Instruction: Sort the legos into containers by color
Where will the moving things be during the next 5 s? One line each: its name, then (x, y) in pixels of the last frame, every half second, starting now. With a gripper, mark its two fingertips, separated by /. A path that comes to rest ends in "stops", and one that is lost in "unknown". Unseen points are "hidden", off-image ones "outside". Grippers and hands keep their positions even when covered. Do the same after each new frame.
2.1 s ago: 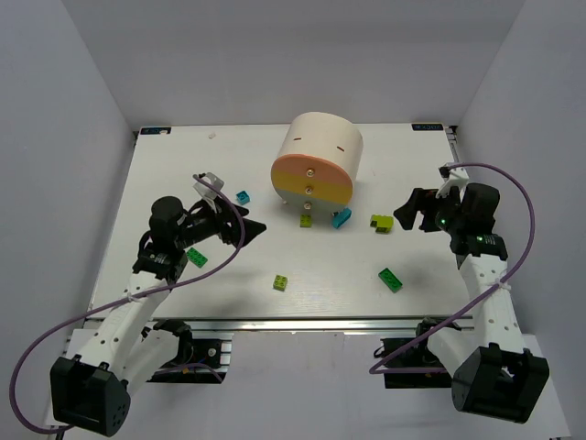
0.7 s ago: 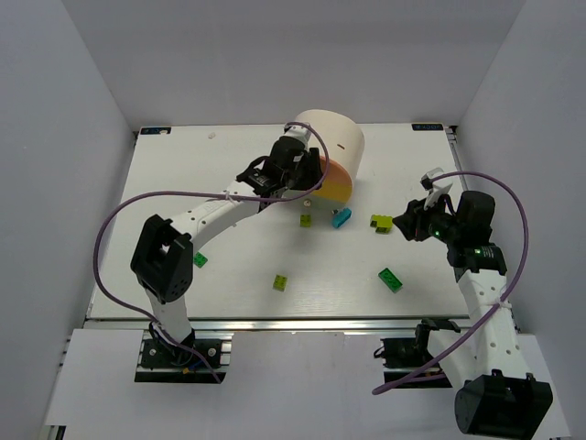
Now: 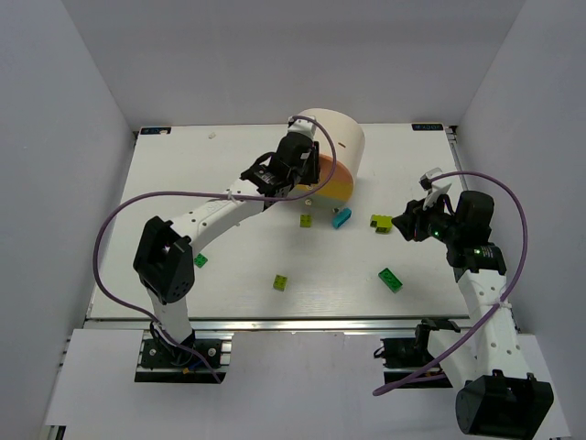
orange drawer: (316, 166) (312, 171) (303, 179) stops
long lime brick: (382, 221) (382, 221) (382, 221) (382, 221) (382, 221) (382, 221) (382, 221) (382, 221) hidden hidden (364, 249)
medium lime brick: (384, 227) (384, 227) (384, 227) (384, 227) (384, 227) (384, 227) (384, 227) (384, 227) hidden hidden (369, 252)
robot's left gripper: (306, 167)/(317, 168) (305, 171)/(312, 171) (289, 188)/(300, 189) (280, 193)/(300, 197) (243, 217)/(266, 226) (238, 220)/(263, 231) (239, 220)/(263, 232) (245, 223)/(269, 238) (259, 228)/(279, 247) (301, 246)/(312, 260) (331, 242)/(344, 250)
robot's right gripper: (392, 219)/(403, 214) (392, 219)/(403, 214) (386, 223)/(404, 213) (376, 242)/(394, 221) (383, 227)/(390, 203) (384, 239)/(389, 216) (382, 234)/(387, 210) (376, 236)/(379, 216) (382, 236)/(382, 223) (377, 234)/(378, 217) (362, 258)/(359, 240)

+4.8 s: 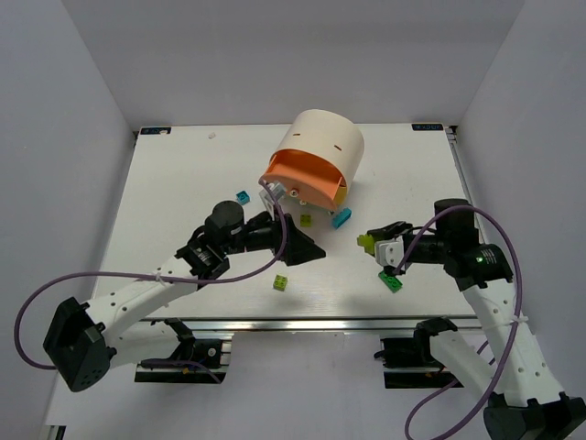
long lime brick: (367, 243) (360, 257) (358, 260) (357, 260) (356, 258) (356, 258) (357, 258) (358, 256) (347, 246) (317, 236) (317, 241)
medium lime brick: (372, 247) (365, 259) (363, 261) (363, 261) (362, 259) (362, 259) (362, 258) (364, 256) (352, 247) (322, 241) (324, 248)
robot's left gripper: (315, 242)/(326, 253) (338, 242)/(355, 249) (345, 249)/(361, 255) (350, 249)/(360, 253) (349, 253)/(360, 258) (348, 253)/(360, 258) (349, 253)/(357, 257) (350, 254)/(358, 257) (336, 244)/(344, 249) (305, 236)/(313, 243) (308, 240)/(313, 252)
robot's right gripper: (368, 251)/(366, 233) (359, 264)/(356, 247) (356, 266)/(353, 249) (355, 266)/(352, 248) (355, 263)/(351, 246) (355, 264)/(351, 247) (355, 266)/(351, 248) (356, 272)/(351, 242) (351, 261)/(356, 226) (337, 263)/(342, 233) (332, 271)/(327, 240)

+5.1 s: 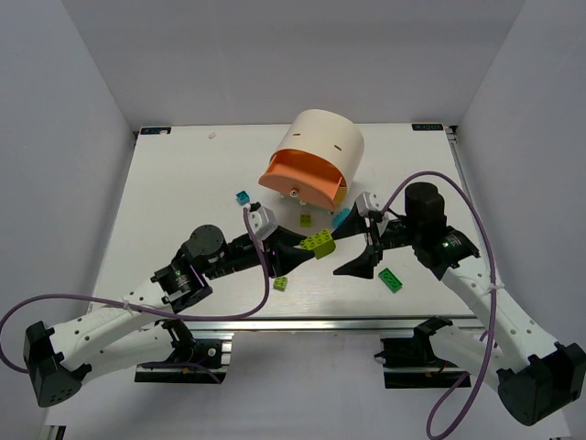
long lime brick: (318, 242) (320, 243) (321, 243) (318, 239) (314, 235) (305, 214) hidden (308, 152) (312, 165) hidden (309, 174)
medium lime brick: (324, 248) (328, 249) (329, 249) (329, 250) (329, 250) (335, 247) (348, 239) (353, 240) (355, 240) (356, 240) (350, 234)
robot's left gripper: (309, 240)/(315, 252) (313, 241)/(318, 254) (314, 241)/(319, 254) (314, 242)/(318, 254) (305, 233)/(311, 246) (297, 187)/(307, 197) (301, 159)/(311, 168) (292, 152)/(298, 165) (297, 159)/(299, 172) (296, 144)/(300, 173) (266, 126)/(282, 144)
robot's right gripper: (332, 270)/(327, 239) (329, 260)/(325, 233) (328, 254)/(325, 236) (328, 255)/(326, 241) (329, 256)/(327, 243) (333, 250)/(334, 237) (347, 244)/(351, 232) (352, 246)/(357, 234) (354, 247)/(359, 235) (354, 246)/(359, 234) (350, 242)/(354, 231)

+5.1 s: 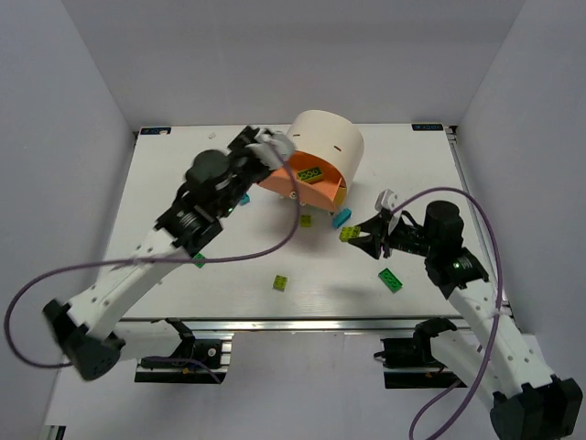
medium lime brick: (350, 234) (333, 169) (315, 173) (323, 186) (326, 190) stops
small square lime brick: (280, 282) (280, 282) (280, 282) (280, 282) (280, 282) hidden hidden hidden hidden (303, 172) (302, 169)
robot's left gripper: (260, 129)/(275, 143) (227, 203)/(254, 216) (235, 221)/(261, 237) (269, 247)/(278, 255) (265, 272)/(284, 279) (268, 277)/(289, 283) (276, 276)/(286, 280) (304, 183)/(315, 189) (309, 148)/(320, 152) (292, 144)/(314, 151) (256, 189)/(256, 189)
robot's right gripper: (348, 238)/(353, 227) (330, 174)/(336, 164) (312, 170)/(318, 161) (313, 167)/(322, 153) (350, 225)/(371, 202) (355, 239)/(374, 217) (356, 238)/(375, 216) (366, 227)/(366, 227) (368, 227)/(368, 227) (360, 235)/(371, 222) (358, 239)/(365, 229)

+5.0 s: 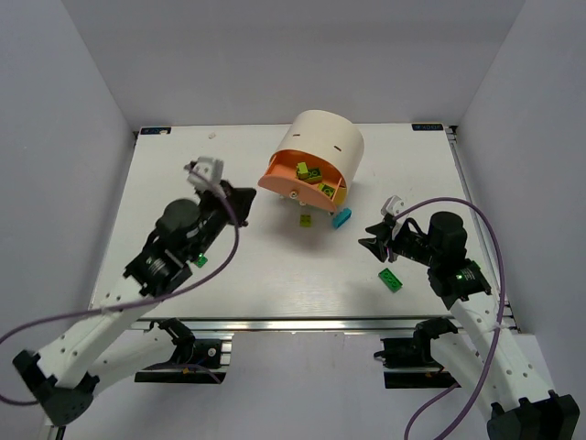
small square lime brick: (306, 221) (306, 221) (306, 221) (306, 221) (306, 221) hidden hidden hidden hidden (303, 224) (296, 194)
robot's left gripper: (256, 189)/(256, 189) (265, 239)/(279, 241) (285, 226)/(300, 230) (289, 224)/(307, 230) (290, 225)/(308, 226) (295, 220)/(315, 220) (295, 219)/(315, 218) (299, 219)/(311, 218) (296, 231)/(306, 232) (299, 229)/(309, 234) (290, 192)/(302, 197)

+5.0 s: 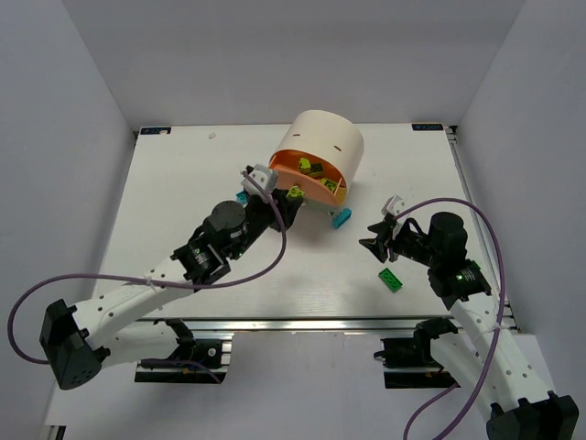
orange drawer: (304, 178) (304, 178) (304, 178) (304, 178) (305, 177) (309, 170) (311, 166) stops
small square lime brick: (296, 193) hidden hidden (319, 181) (319, 181) hidden hidden hidden hidden hidden hidden
robot's left gripper: (290, 192)/(302, 197) (301, 162)/(313, 167) (294, 159)/(312, 164) (292, 162)/(292, 162) (212, 201)/(240, 205) (210, 205)/(241, 210) (241, 209)/(256, 215) (294, 222)/(309, 229) (309, 189)/(326, 191) (301, 191)/(312, 191) (297, 181)/(308, 181)
robot's right gripper: (359, 239)/(367, 227) (360, 239)/(368, 227) (360, 239)/(368, 227) (358, 245)/(360, 240) (324, 213)/(324, 213) (317, 184)/(317, 184) (318, 176)/(318, 176) (345, 204)/(345, 204) (356, 223)/(358, 220) stops

